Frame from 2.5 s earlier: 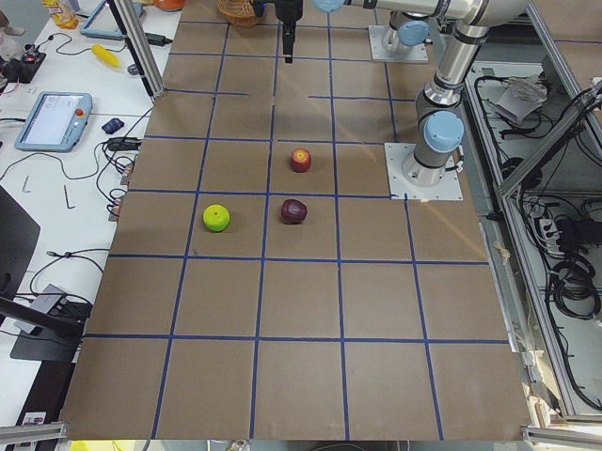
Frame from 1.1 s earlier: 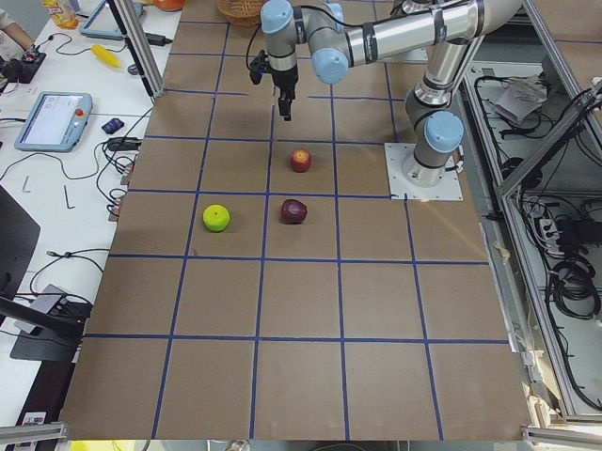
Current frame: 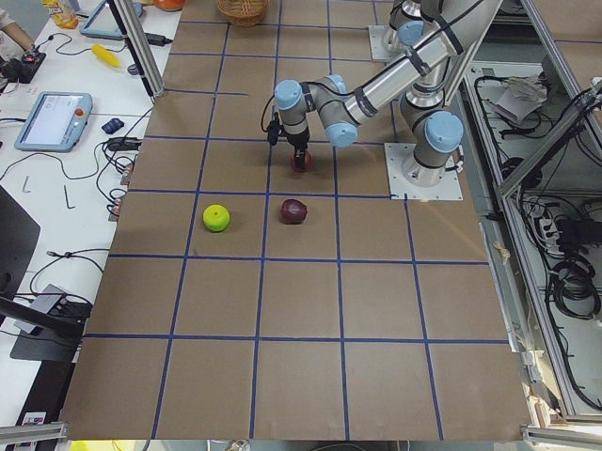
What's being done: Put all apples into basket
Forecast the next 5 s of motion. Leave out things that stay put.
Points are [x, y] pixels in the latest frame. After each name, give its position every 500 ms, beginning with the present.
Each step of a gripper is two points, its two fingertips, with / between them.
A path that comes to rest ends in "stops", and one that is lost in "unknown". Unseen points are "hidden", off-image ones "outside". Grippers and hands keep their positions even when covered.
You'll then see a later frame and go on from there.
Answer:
red-yellow apple: [300, 160] [297, 157] [292, 135] [286, 102] [280, 90] [277, 91] [277, 91] hidden hidden hidden [276, 91]
robot's left gripper: [303, 169]/[305, 150] [302, 168]/[303, 152] [297, 144]/[294, 129] [293, 109]/[287, 96] [286, 96]/[280, 83] [284, 95]/[278, 83] [280, 92]/[272, 76] [276, 104]/[271, 86] [276, 140]/[277, 122] [279, 188]/[285, 167] [288, 209]/[294, 187]
robot's right gripper: outside outside outside outside outside outside outside [280, 16]/[284, 3] [273, 49]/[277, 36] [275, 72]/[278, 59] [276, 87]/[279, 74]

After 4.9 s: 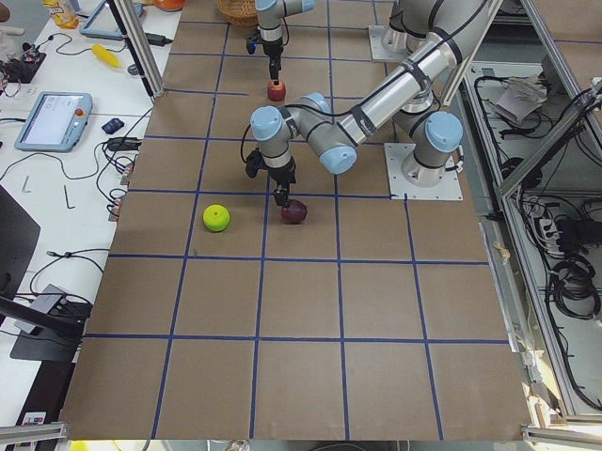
dark red apple: [293, 211] [293, 211] [293, 211] [293, 210] [287, 168] [281, 126] [276, 93] [275, 85] stops
robot's left gripper: [287, 206]/[293, 184] [289, 217]/[295, 196] [288, 223]/[293, 202] [287, 220]/[292, 202] [285, 186]/[288, 168] [281, 137]/[281, 120] [272, 103]/[269, 88] [273, 95]/[270, 81] [276, 100]/[274, 86] [275, 98]/[272, 80] [273, 99]/[268, 81]
robot's right gripper: [277, 85]/[279, 71] [277, 93]/[279, 80] [278, 96]/[280, 82] [275, 91]/[277, 80] [261, 54]/[264, 43] [254, 11]/[257, 1] outside outside outside outside outside

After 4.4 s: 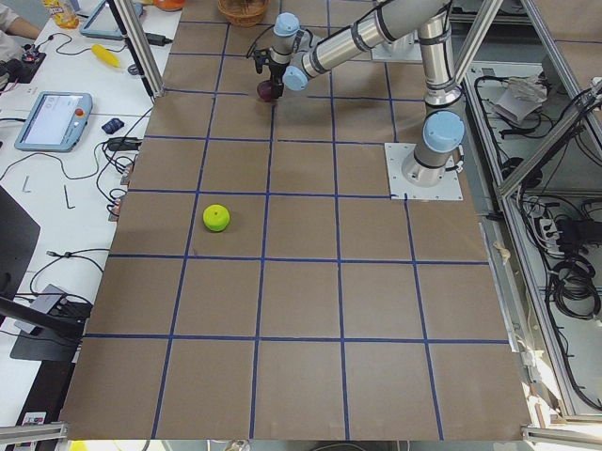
dark red apple: [268, 90] [271, 89] [274, 88] [274, 89] [275, 91] [276, 92] [276, 92] [276, 92] [276, 92] [264, 67] [256, 51]
green apple: [216, 218] [216, 218] [216, 218] [216, 218] [216, 218] [216, 218] [216, 218] [216, 220] [216, 221] [218, 207] [228, 174]
robot's left gripper: [275, 99]/[272, 81] [274, 98]/[270, 80] [269, 109]/[266, 91] [260, 153]/[257, 132] [226, 176]/[228, 154] [203, 201]/[209, 179] [207, 218]/[213, 195] [210, 228]/[218, 206] [214, 233]/[221, 211] [214, 228]/[220, 208] [226, 183]/[231, 164]
robot's right gripper: outside outside outside outside [265, 43]/[262, 30] [267, 78]/[265, 65] [272, 89]/[270, 76] [273, 96]/[271, 83] [273, 99]/[272, 87] [263, 87]/[263, 76] [242, 23]/[243, 13]

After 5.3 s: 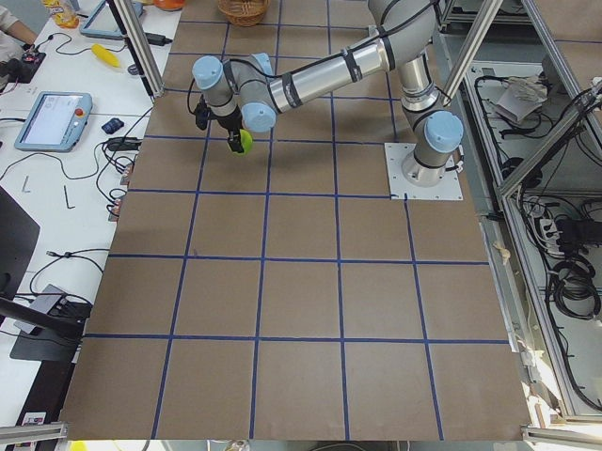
green apple: [240, 142] [250, 120] [263, 103] [272, 91] [272, 91] [272, 90] [272, 90] [272, 90] [272, 90] [270, 88] [267, 83]
robot's left gripper: [241, 155]/[241, 137] [251, 111]/[246, 96] [268, 100]/[262, 86] [276, 95]/[270, 79] [280, 79]/[274, 62] [298, 67]/[294, 50] [298, 69]/[297, 51] [295, 73]/[296, 54] stops
robot's right gripper: outside outside outside [245, 1]/outside outside [247, 6]/outside [252, 40]/[254, 28] [261, 82]/[265, 69] [268, 95]/[272, 81] [271, 99]/[275, 85] [267, 92]/[271, 80]

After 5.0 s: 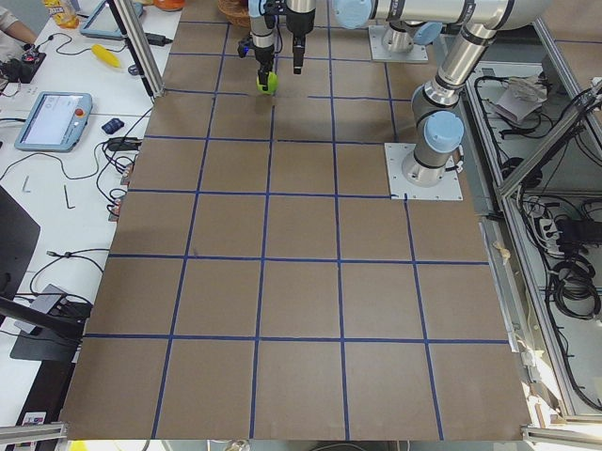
green apple: [267, 83] hidden hidden hidden hidden [248, 5] stops
robot's right gripper: [266, 90]/[270, 78] [246, 29]/[252, 19] outside [246, 3]/outside [247, 8]/outside outside outside outside outside outside outside

